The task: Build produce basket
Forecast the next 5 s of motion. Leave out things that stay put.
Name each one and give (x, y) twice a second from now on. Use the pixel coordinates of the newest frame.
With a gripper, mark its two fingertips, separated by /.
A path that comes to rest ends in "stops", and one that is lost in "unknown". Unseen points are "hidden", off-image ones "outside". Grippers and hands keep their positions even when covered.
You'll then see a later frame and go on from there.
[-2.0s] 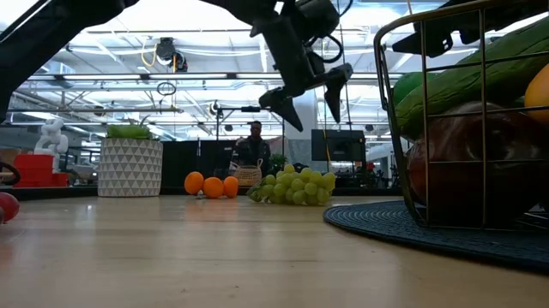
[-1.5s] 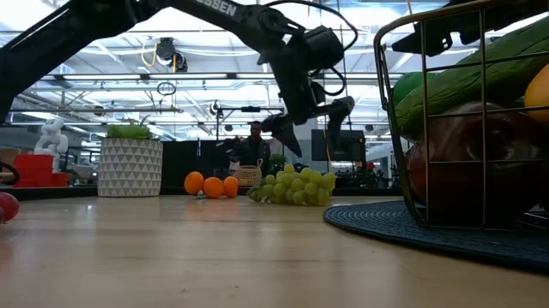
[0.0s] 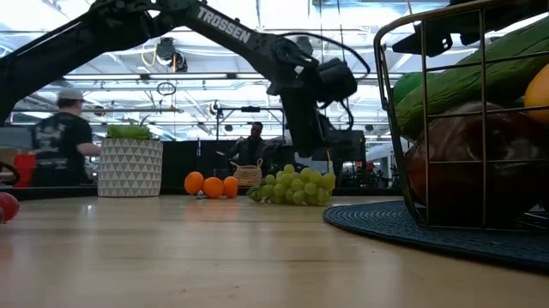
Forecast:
green lime: hidden hidden (319, 175) (335, 105) (347, 21) (355, 1) hidden hidden hidden hidden hidden
robot's left gripper: (301, 183)/(338, 182) (305, 185)/(334, 186) (315, 176)/(333, 175) (330, 105)/(346, 101) (342, 18)/(357, 10) outside outside outside outside outside outside
robot's right gripper: (411, 28)/(393, 48) (411, 29)/(393, 47) (414, 34)/(395, 53) (428, 36)/(409, 73) (454, 14)/(419, 70) (448, 16)/(415, 69) (448, 16)/(415, 69) (448, 17)/(415, 69) (442, 16)/(412, 68) (433, 4)/(406, 55) outside/(402, 43)

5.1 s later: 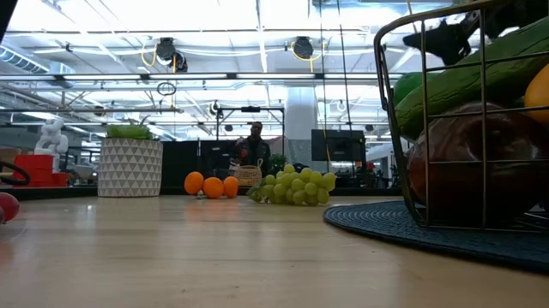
robot's left gripper: outside outside outside outside (339, 15)/outside (286, 78)/(294, 81) (266, 110)/(273, 115) (235, 148)/(243, 151) (200, 168)/(207, 171) (206, 170)/(222, 172) (193, 189)/(210, 192)
robot's right gripper: outside/(403, 40) outside/(406, 9) outside/(406, 6) outside/(407, 7) outside/(418, 12) outside/(413, 9) outside outside outside outside/(408, 8) outside/(407, 12)

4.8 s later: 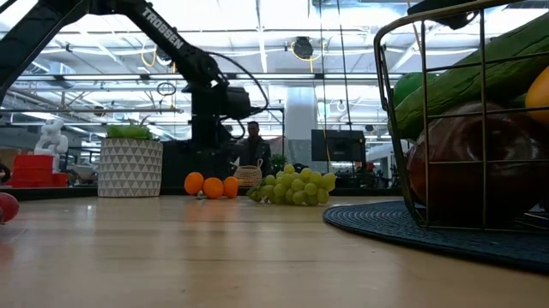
cluster of small oranges: (211, 186) (208, 187) (208, 185) (209, 184) (215, 187) (219, 188) (220, 188) (230, 174) (271, 101) (292, 27) hidden
robot's left gripper: (197, 182)/(214, 184) (195, 196)/(212, 198) (207, 199)/(208, 199) (226, 161)/(226, 161) (237, 137)/(239, 137) (217, 152)/(223, 157) (228, 168)/(234, 171) (236, 167)/(236, 167) (284, 75)/(284, 75) outside outside
robot's right gripper: outside/(407, 13) outside/(407, 12) outside/(407, 12) outside/(406, 12) outside/(407, 12) outside/(407, 13) outside/(407, 12) outside/(407, 12) outside/(409, 22) outside/(411, 31) outside/(411, 33)

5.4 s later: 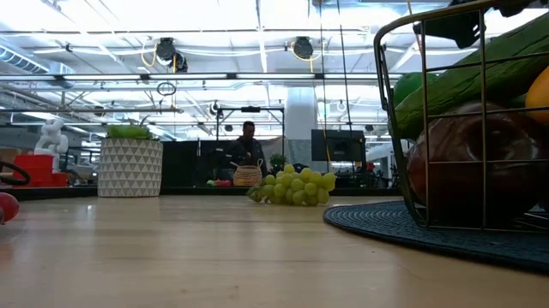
cluster of small oranges: hidden hidden hidden hidden (479, 28) (470, 53) stops
robot's left gripper: outside outside outside outside outside outside (351, 30)/(360, 23) (306, 93)/(312, 93) (279, 119)/(283, 119) (258, 138)/(268, 128) (249, 143)/(262, 128)
robot's right gripper: outside/(412, 28) (427, 7)/(421, 16) (432, 3)/(432, 4) outside outside outside outside (445, 20)/(445, 20) (420, 40)/(420, 40) (413, 51)/(413, 51) (394, 20)/(394, 20)

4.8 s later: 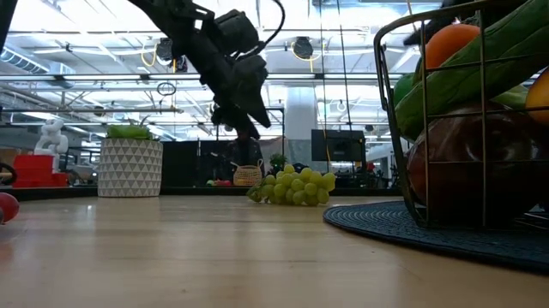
bunch of green grapes: (293, 187) (293, 187) (293, 187) (293, 187) (293, 187) (292, 187) (288, 168) (283, 137) (278, 105) (279, 75) (285, 45)
robot's left gripper: (259, 138)/(269, 127) (245, 145)/(257, 129) (242, 165)/(254, 151) (249, 183)/(261, 169) (297, 139)/(303, 127) (300, 178)/(303, 174) (293, 196)/(294, 194) (291, 178)/(291, 178) (295, 79)/(295, 79) (295, 3)/(295, 3) outside
robot's right gripper: (404, 44)/(404, 44) (383, 9)/(383, 9) (379, 21)/(379, 21) (384, 21)/(384, 21) (386, 21)/(386, 21) (391, 12)/(391, 12) (397, 12)/(397, 12) (400, 10)/(400, 10) (403, 20)/(403, 20) (402, 29)/(402, 29) (396, 31)/(396, 31)

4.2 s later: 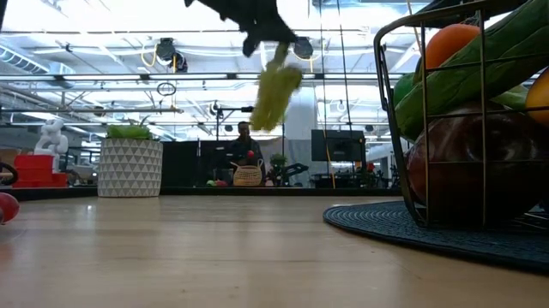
cluster of small oranges: (470, 53) (470, 53) (470, 53) (470, 53) (470, 53) (470, 53) (470, 53) (470, 53) (474, 53) (489, 52) hidden
bunch of green grapes: (275, 92) (281, 63) (287, 33) (293, 3) (269, 15) (284, 39) (278, 16) (274, 2) hidden (510, 5) hidden
robot's left gripper: (297, 44)/(297, 44) outside outside outside outside outside outside outside outside outside outside
robot's right gripper: (403, 24)/(403, 24) (400, 33)/(400, 33) (393, 16)/(393, 16) outside outside outside outside outside outside stops

